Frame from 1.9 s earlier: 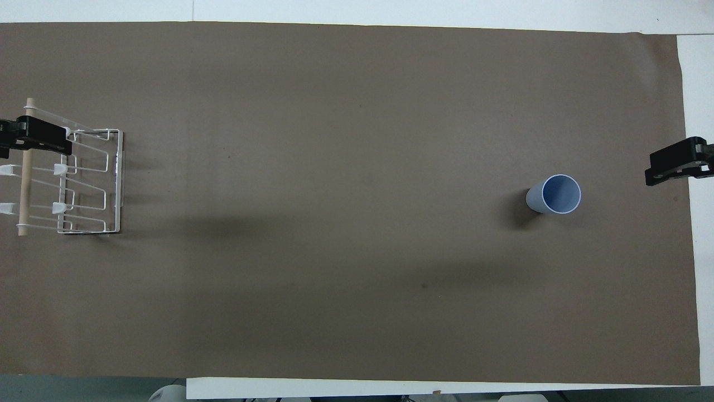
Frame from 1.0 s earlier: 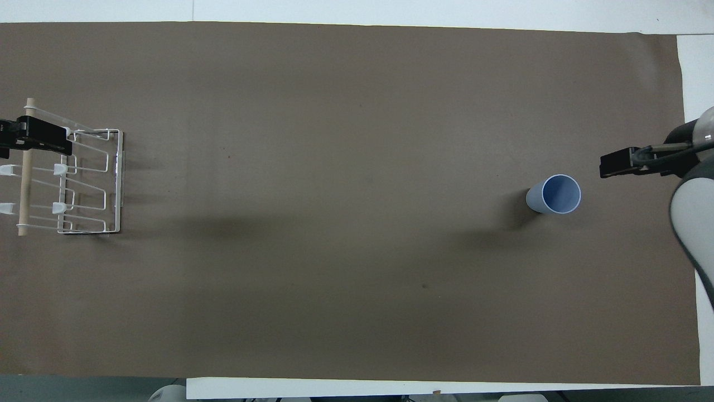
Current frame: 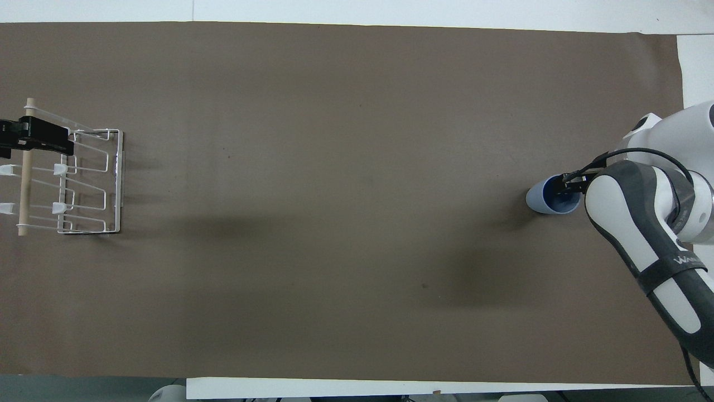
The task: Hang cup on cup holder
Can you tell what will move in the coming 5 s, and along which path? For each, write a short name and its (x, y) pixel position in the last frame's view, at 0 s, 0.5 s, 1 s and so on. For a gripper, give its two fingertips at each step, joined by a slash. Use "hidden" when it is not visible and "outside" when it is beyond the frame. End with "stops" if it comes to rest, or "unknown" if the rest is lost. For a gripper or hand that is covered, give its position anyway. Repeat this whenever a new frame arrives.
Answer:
blue plastic cup: (553, 194) (550, 191) (527, 171) (398, 143) (312, 161) (288, 172) (276, 173) (279, 173) (280, 173) (278, 171) (253, 167)
robot's left gripper: (64, 147)/(5, 151) (65, 147)/(6, 151) (65, 149)/(6, 153) (72, 152)/(13, 156) (133, 135)/(89, 169) (238, 129)/(219, 184) (257, 147)/(245, 204) (268, 147)/(259, 203) (286, 149)/(279, 197) (286, 148)/(279, 194) (273, 145)/(267, 191)
robot's right gripper: (582, 188)/(554, 190) (566, 189)/(564, 189) (552, 172)/(550, 172) (429, 159)/(427, 157) (327, 178)/(325, 177) (308, 190)/(306, 188) (298, 190)/(297, 188) (300, 191)/(299, 189) (300, 191)/(299, 189) (301, 191)/(297, 184) (373, 185)/(345, 149)

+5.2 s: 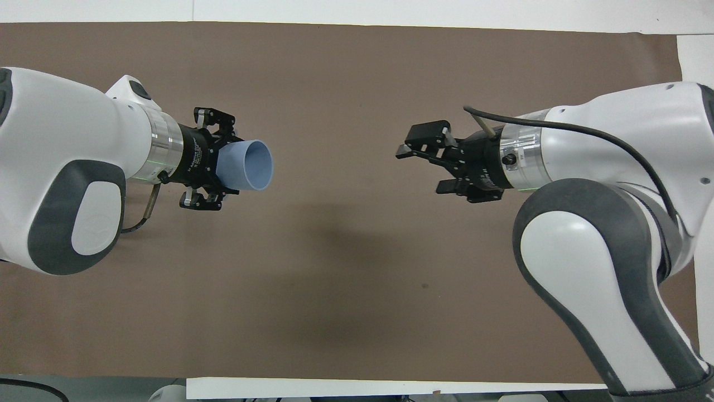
blue plastic cup: (241, 165) (168, 165) hidden hidden hidden hidden hidden hidden hidden (80, 138) (80, 138)
robot's left gripper: (239, 143)/(233, 187) (131, 134)/(123, 176) (3, 101)/outside (20, 102)/(12, 143) (21, 102)/(13, 142) (20, 100)/(12, 140) (44, 107)/(35, 145) (44, 109)/(34, 154) (5, 89)/outside (42, 99)/(3, 140) (84, 122)/(31, 149)
robot's right gripper: (440, 184)/(405, 153) (590, 169)/(539, 153) outside/(654, 179) outside/(656, 185) stops

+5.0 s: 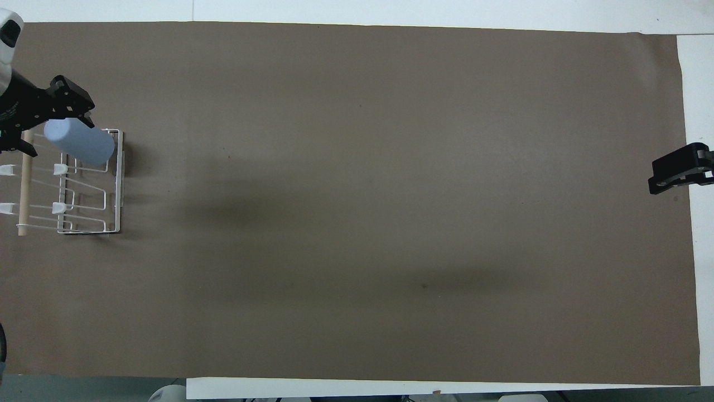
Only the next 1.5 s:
robot's left gripper: (84, 122)/(30, 149) (65, 139)/(2, 145) (51, 158)/outside (68, 178)/(6, 182)

